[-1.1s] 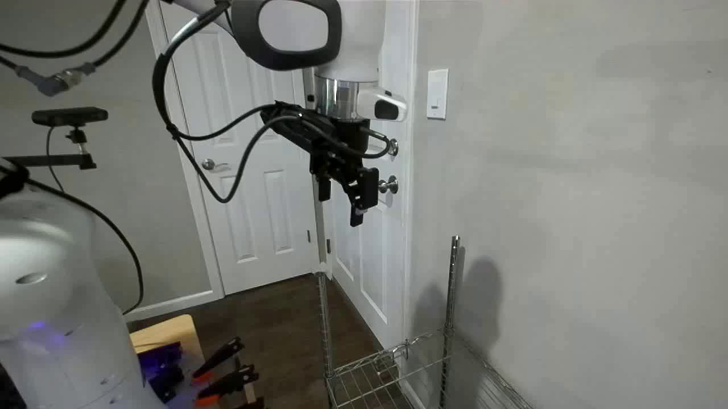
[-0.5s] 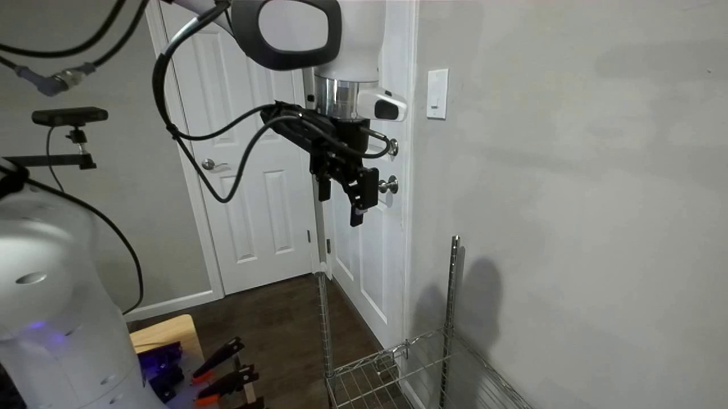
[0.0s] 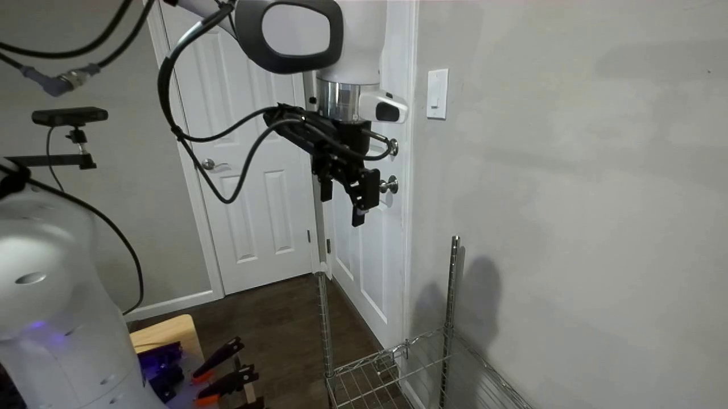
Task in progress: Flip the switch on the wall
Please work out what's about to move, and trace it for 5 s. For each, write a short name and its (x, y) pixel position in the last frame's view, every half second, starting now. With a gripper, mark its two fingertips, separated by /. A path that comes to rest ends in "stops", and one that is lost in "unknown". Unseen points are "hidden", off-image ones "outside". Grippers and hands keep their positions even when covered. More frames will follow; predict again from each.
gripper: (356, 225)/(328, 202) (368, 221)/(343, 203) (375, 210)/(363, 204) (390, 196)/(390, 196) (408, 165)/(406, 165) (412, 143)/(411, 143) (412, 140)/(411, 141) (412, 137)/(411, 137) (420, 113)/(419, 113) (406, 109)/(406, 110) (415, 105)/(414, 105)

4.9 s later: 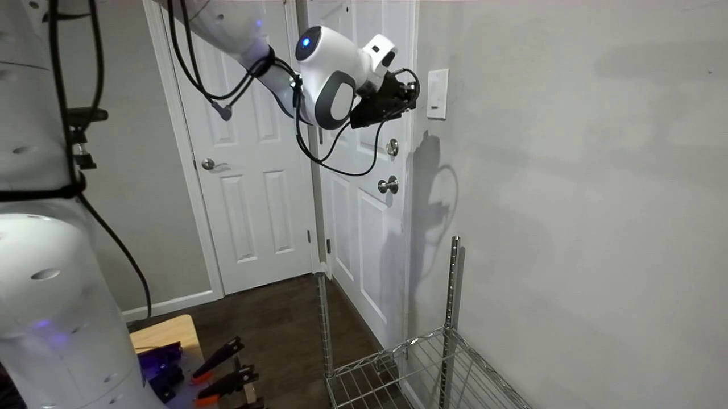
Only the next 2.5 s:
gripper: (413, 105)/(413, 105) (427, 95)/(427, 95) (431, 105)/(430, 105) (432, 105)/(431, 105) (432, 104)/(432, 104) (427, 65)/(426, 66)

